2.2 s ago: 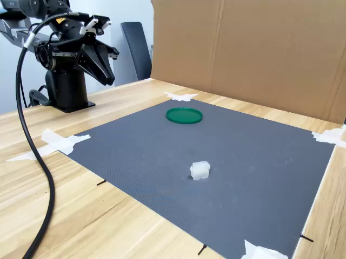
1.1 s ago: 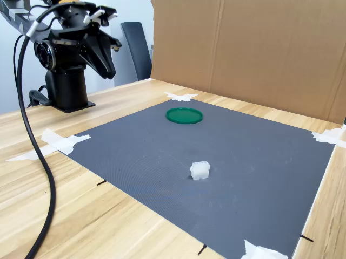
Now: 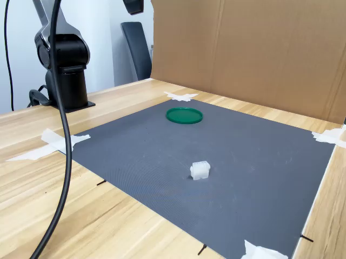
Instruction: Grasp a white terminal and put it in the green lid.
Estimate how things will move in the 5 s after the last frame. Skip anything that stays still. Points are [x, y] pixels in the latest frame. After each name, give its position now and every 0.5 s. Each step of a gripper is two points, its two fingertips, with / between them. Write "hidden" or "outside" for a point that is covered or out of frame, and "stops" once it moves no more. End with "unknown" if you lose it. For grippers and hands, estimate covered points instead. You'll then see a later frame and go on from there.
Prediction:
gripper: [137, 14]/[136, 13] [111, 23]/[111, 23] [171, 25]/[171, 25] [250, 3]/[250, 3] [248, 21]/[248, 21] [217, 40]/[217, 40] [174, 44]/[174, 44] [153, 85]/[149, 89] [159, 95]/[171, 101] [179, 113]/[193, 124] [197, 129]/[216, 143]

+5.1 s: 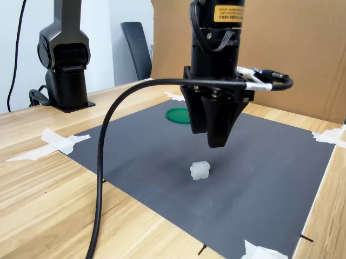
white terminal block: [200, 170] [200, 170] [200, 170] [199, 170] [204, 146] [216, 88] [204, 93] [193, 98] [181, 103] [181, 111] [181, 111]
gripper: [198, 131]/[217, 144] [188, 147]/[206, 162] [190, 161]/[207, 177] [189, 165]/[206, 182] [197, 168]/[200, 172] [215, 93]/[218, 95] [213, 76]/[216, 77] [188, 91]/[191, 93] [181, 106]/[183, 107] [177, 110]/[185, 115] [185, 89]/[194, 92]

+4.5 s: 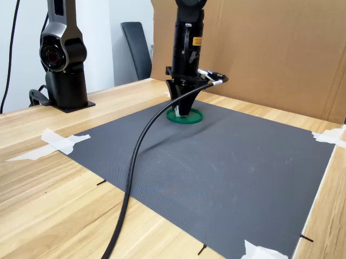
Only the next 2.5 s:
gripper: [177, 110]/[185, 115] [185, 89]/[194, 92] [175, 36]/[175, 36] [138, 60]/[137, 60] [130, 82]/[130, 82] [115, 94]/[115, 94]

